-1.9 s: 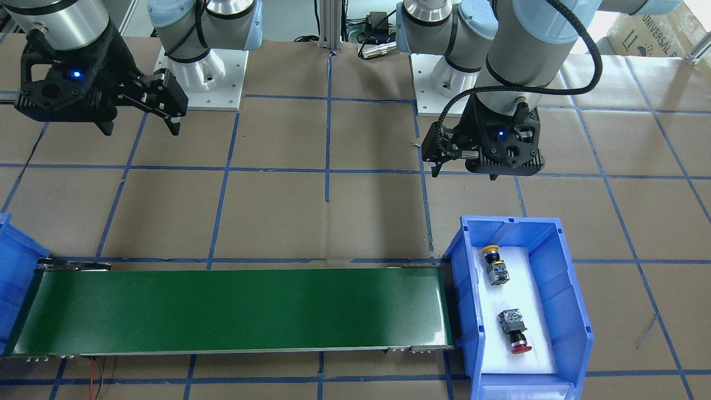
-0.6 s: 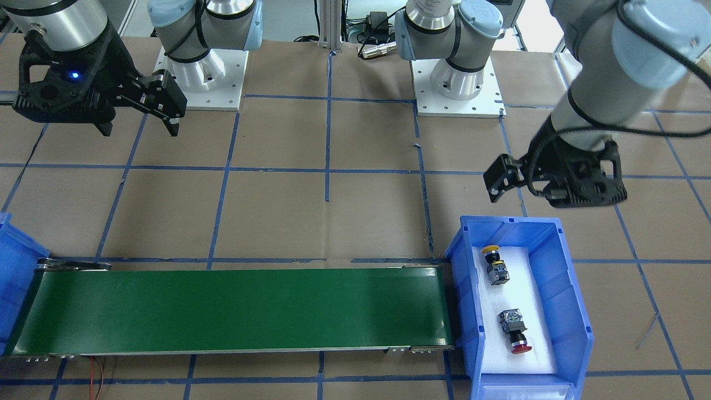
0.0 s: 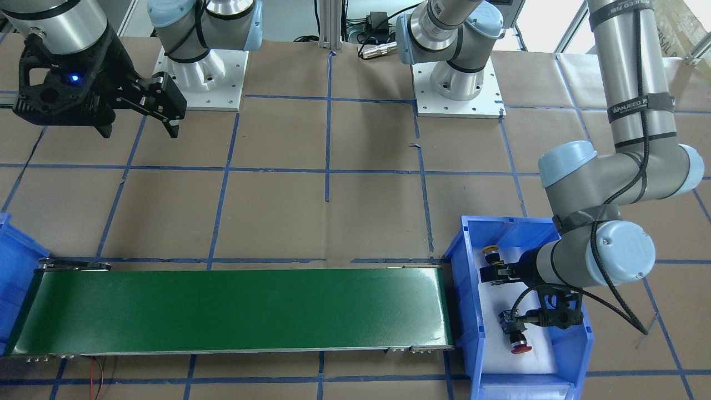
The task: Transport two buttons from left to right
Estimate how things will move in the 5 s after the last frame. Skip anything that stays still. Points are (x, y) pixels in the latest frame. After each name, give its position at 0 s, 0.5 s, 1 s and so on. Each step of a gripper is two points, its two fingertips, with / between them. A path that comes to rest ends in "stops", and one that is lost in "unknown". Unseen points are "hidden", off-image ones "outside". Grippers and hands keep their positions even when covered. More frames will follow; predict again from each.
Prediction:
yellow-capped push button: (495, 266) (502, 257) (509, 248) (515, 239) (466, 254) (423, 273) (402, 293) (401, 290) (395, 290) (389, 290) (383, 290)
robot's left gripper: (525, 274)/(486, 276) (514, 277)/(481, 277) (510, 274)/(495, 275) (526, 249)/(509, 249) (464, 273)/(447, 273) (421, 303)/(405, 302) (418, 309)/(399, 308) (459, 283)/(409, 282) (546, 293)/(498, 292) (543, 310)/(501, 311) (535, 309)/(494, 310)

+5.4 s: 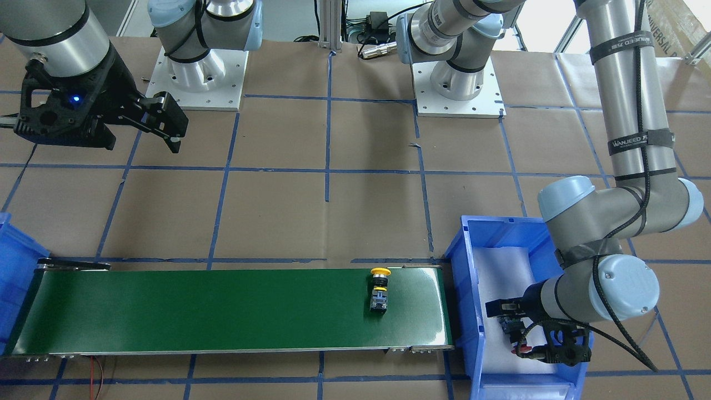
yellow-capped push button: (379, 290) (373, 290) (367, 290) (362, 290) (356, 290) (350, 290) (344, 290) (337, 290) (331, 291) (325, 291) (319, 291)
red-capped push button: (515, 332) (528, 322) (525, 298) (497, 263) (474, 278) (451, 293) (431, 306) (426, 306) (421, 307) (415, 308) (409, 308)
robot's left gripper: (531, 310)/(492, 311) (522, 313)/(504, 313) (542, 274)/(521, 274) (496, 238)/(475, 237) (450, 254)/(429, 253) (427, 279)/(407, 278) (439, 288)/(420, 287) (436, 289)/(416, 288) (453, 268)/(406, 264) (451, 201)/(398, 194) (461, 178)/(410, 172)
robot's right gripper: (176, 148)/(115, 145) (180, 159)/(121, 156) (177, 153)/(118, 150) (175, 154)/(115, 151) (176, 154)/(116, 152) (176, 155)/(116, 152) (175, 155)/(115, 153) (174, 156)/(114, 153) (170, 156)/(111, 153) (162, 157)/(103, 153) (161, 158)/(102, 153)

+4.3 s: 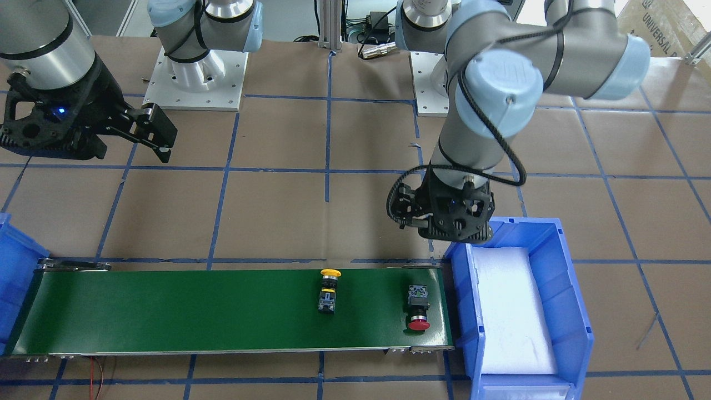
yellow-capped push button: (328, 291) (322, 291) (316, 291) (309, 291) (301, 291) (295, 291) (290, 291) (283, 291) (275, 292) (267, 292) (260, 292)
red-capped push button: (418, 308) (411, 308) (405, 308) (398, 308) (391, 308) (385, 308) (380, 308) (373, 308) (365, 309) (357, 309) (350, 309)
robot's left gripper: (454, 231)/(404, 225) (452, 185)/(400, 178) (480, 176)/(428, 172) (493, 169)/(441, 167) stops
robot's right gripper: (166, 157)/(106, 153) (161, 158)/(102, 153) (162, 158)/(103, 153) (162, 158)/(103, 153) (162, 158)/(103, 154) (162, 158)/(103, 155) (161, 159)/(103, 155) (161, 159)/(102, 155) (164, 162)/(107, 158) (184, 192)/(131, 191) (200, 245)/(149, 244)

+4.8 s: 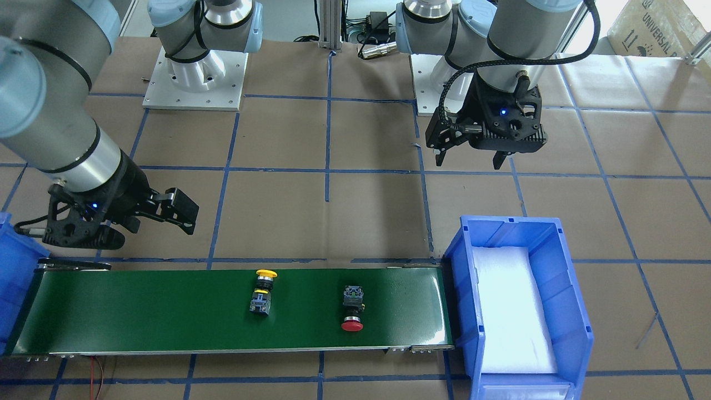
yellow-capped push button: (262, 292) (256, 293) (249, 293) (242, 293) (234, 295) (225, 297) (221, 298) hidden hidden hidden hidden
red-capped push button: (352, 309) (346, 309) (339, 309) (332, 309) (327, 309) (322, 309) (315, 309) (306, 310) (298, 310) (293, 310) (287, 310)
robot's right gripper: (192, 229)/(140, 227) (217, 265)/(168, 263) (227, 292)/(179, 289) (246, 296)/(204, 293) (254, 296)/(219, 293) (234, 300)/(218, 299) (167, 305)/(149, 304) (13, 289)/outside outside outside outside

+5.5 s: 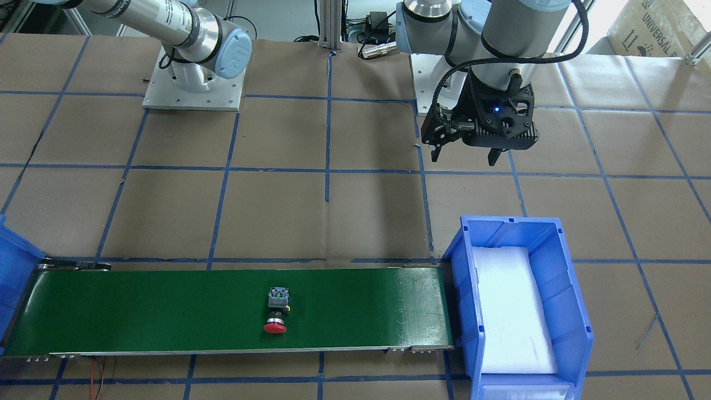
red-capped push button: (277, 310) (270, 310) (263, 311) (256, 311) (248, 311) (240, 311) (232, 311) (225, 311) (217, 312) (205, 314) (193, 315)
robot's right gripper: outside outside (8, 294)/outside (117, 297)/(60, 310) (163, 295)/(112, 304) (195, 294)/(146, 301) (203, 295)/(154, 299) (217, 298)/(169, 303) (225, 298)/(178, 301) (225, 298)/(183, 301) (213, 307)/(189, 308)

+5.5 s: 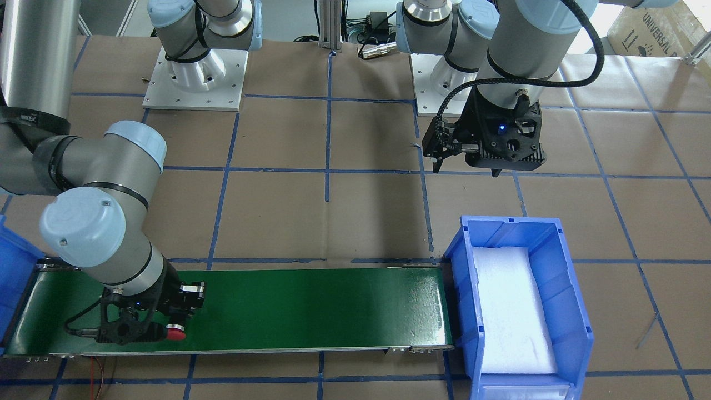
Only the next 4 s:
robot's right gripper: (166, 311)/(142, 312) (23, 314)/outside outside outside outside outside outside outside (80, 224)/(15, 223)

